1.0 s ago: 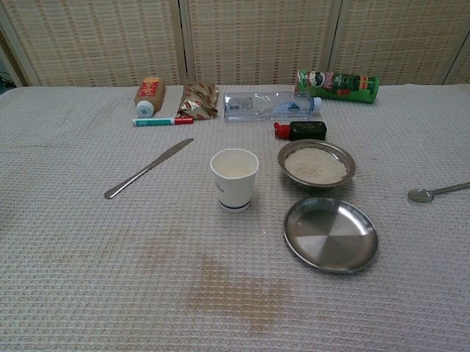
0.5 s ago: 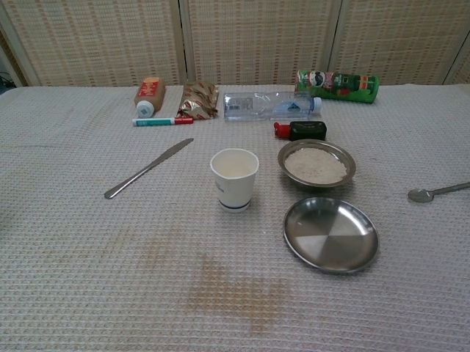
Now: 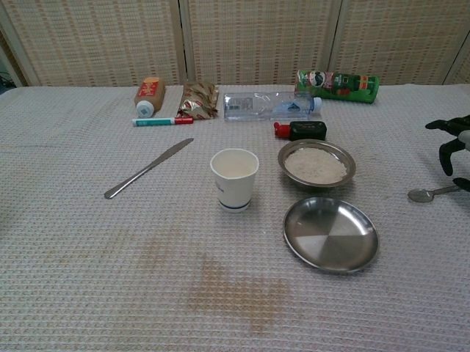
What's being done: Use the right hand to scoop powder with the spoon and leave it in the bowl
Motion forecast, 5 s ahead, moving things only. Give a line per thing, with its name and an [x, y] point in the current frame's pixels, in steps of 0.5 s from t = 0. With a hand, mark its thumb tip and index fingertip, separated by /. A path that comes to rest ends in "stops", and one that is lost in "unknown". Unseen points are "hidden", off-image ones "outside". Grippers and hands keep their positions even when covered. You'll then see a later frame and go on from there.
small metal spoon: [438, 191] [438, 191] [438, 191] [435, 185] [421, 164] [384, 137] [350, 127] [330, 138] [319, 149] [321, 155] [322, 158]
right robot hand: [453, 180]/[449, 175] [449, 191]/[443, 184] [447, 194]/[440, 188] [444, 187]/[439, 182] [430, 165]/[427, 160] [394, 136]/[391, 131] [362, 123]/[356, 117] [337, 131]/[330, 128] [326, 145]/[319, 142] [329, 152]/[323, 147] [332, 158]/[329, 151]

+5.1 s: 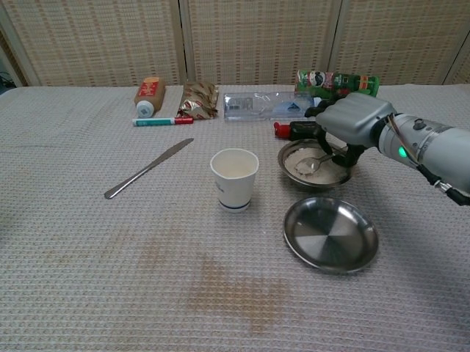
small metal spoon: [322, 159] [319, 150] [278, 136] [249, 141] [256, 143] [238, 136] [233, 127] [239, 124] [289, 145] [330, 194] [327, 224]
right robot hand: [333, 159]/[330, 153] [330, 149]/[328, 144] [290, 136]/[287, 130] [263, 140]/[260, 133] [267, 137]/[262, 133] [245, 128]/[237, 126] [238, 119]/[229, 118] [244, 114]/[235, 114] [298, 141]/[291, 136] [342, 194]/[337, 186] [360, 221]/[327, 189]

